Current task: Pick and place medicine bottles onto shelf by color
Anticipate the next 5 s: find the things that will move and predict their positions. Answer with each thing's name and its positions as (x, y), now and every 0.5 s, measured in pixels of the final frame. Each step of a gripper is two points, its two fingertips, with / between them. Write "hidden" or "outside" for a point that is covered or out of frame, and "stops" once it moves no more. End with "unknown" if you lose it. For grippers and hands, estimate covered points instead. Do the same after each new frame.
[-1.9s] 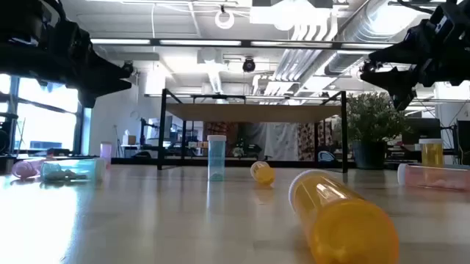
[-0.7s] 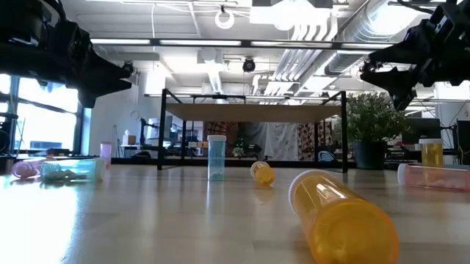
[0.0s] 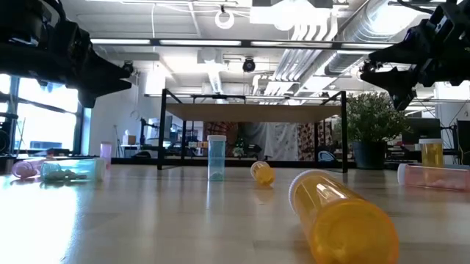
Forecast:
robot's right gripper: (367, 61)/(360, 79) (367, 61)/(360, 79) (367, 61)/(360, 79) (364, 61)/(359, 80) (365, 28)/(360, 50) (379, 14)/(382, 35) (392, 63)/(406, 78) (400, 97)/(417, 107) (409, 114)/(429, 119) (419, 136)/(442, 136) (419, 153)/(442, 150)

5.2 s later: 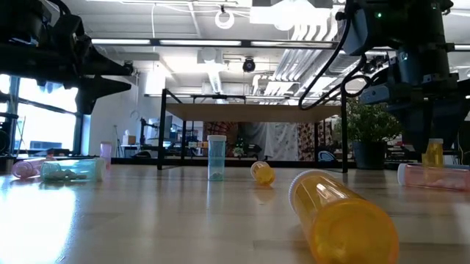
orange pill bottle: (432, 161) (432, 161) (431, 161) (404, 137) (326, 77) (301, 62) (304, 71) (306, 83) (305, 97) (304, 99) (303, 100)
robot's right gripper: (421, 154)/(444, 151) (421, 154)/(444, 151) (426, 154)/(437, 152) (397, 130)/(408, 130) (316, 63)/(325, 68) (290, 31)/(297, 35) (299, 50)/(303, 53) (306, 85)/(309, 86) (304, 97)/(307, 96) stops

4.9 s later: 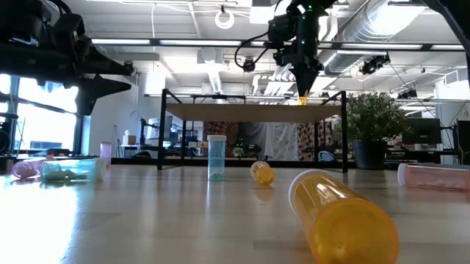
robot's left gripper: (131, 86)/(131, 74) (131, 86)/(131, 73) (132, 86)/(131, 73) (129, 63)/(127, 48) (113, 72)/(115, 58) (114, 86)/(124, 79) (102, 105)/(114, 102) (102, 121)/(115, 120) (102, 134)/(119, 133) (97, 142)/(113, 144) (103, 146)/(113, 147)
robot's right gripper: (301, 97)/(304, 97) (299, 97)/(303, 97) (293, 90)/(298, 90) (278, 53)/(285, 56) (276, 44)/(283, 49) stops

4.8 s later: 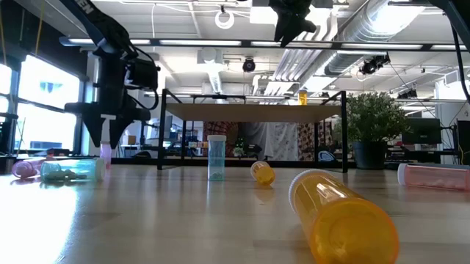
pink-purple pill bottle: (106, 155) (109, 147) (113, 139) (117, 131) (140, 97) (164, 64) (186, 53) (198, 73) (198, 87) (195, 96) (196, 99)
robot's left gripper: (99, 145)/(112, 147) (103, 146)/(112, 147) (106, 144)/(114, 144) (115, 122)/(123, 122) (138, 83)/(145, 82) (160, 46)/(166, 42) (188, 47)/(194, 44) (195, 73)/(201, 70) (190, 84)/(196, 84) (193, 92)/(199, 92) (196, 95)/(201, 95)

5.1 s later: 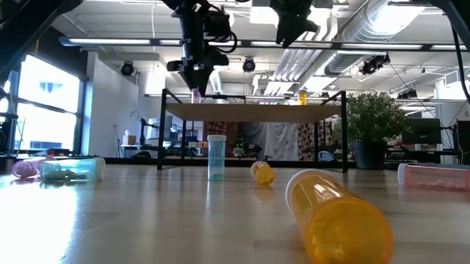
robot's left gripper: (196, 95)/(201, 95) (195, 96)/(204, 96) (196, 87)/(206, 86) (198, 50)/(205, 46) (180, 47)/(185, 38) (159, 42)/(160, 29) (152, 40)/(151, 25) (152, 35)/(150, 19) (148, 28)/(147, 12) (146, 30)/(144, 14) (145, 30)/(144, 14)
robot's right gripper: (278, 45)/(283, 49) (278, 45)/(283, 49) (278, 44)/(283, 49) (278, 36)/(284, 42) (272, 17)/(278, 25) (277, 45)/(285, 52) (251, 50)/(260, 63) (225, 49)/(232, 64) (219, 79)/(225, 90) (217, 122)/(222, 127) (214, 141)/(219, 143)

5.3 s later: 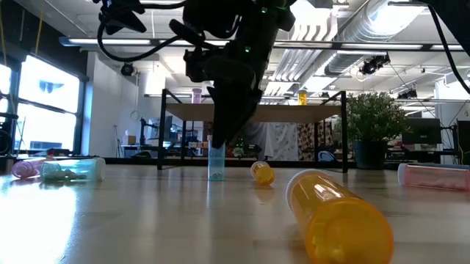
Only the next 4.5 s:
teal pill bottle: (217, 158) (216, 158) (216, 158) (232, 126) (249, 94) (265, 62) (278, 77) (274, 90) (275, 97) (276, 99)
robot's left gripper: (146, 30)/(144, 14) (146, 31)/(144, 15) (146, 31)/(144, 15) (147, 34)/(146, 19) (154, 36)/(156, 22) (154, 40)/(158, 28) stops
robot's right gripper: (216, 147)/(222, 148) (216, 148)/(220, 148) (216, 147)/(219, 148) (213, 103)/(218, 107) (229, 59)/(233, 63) (266, 56)/(270, 58) (277, 71)/(279, 73) (273, 86)/(276, 87) (275, 92)/(277, 93) (276, 96)/(278, 96)

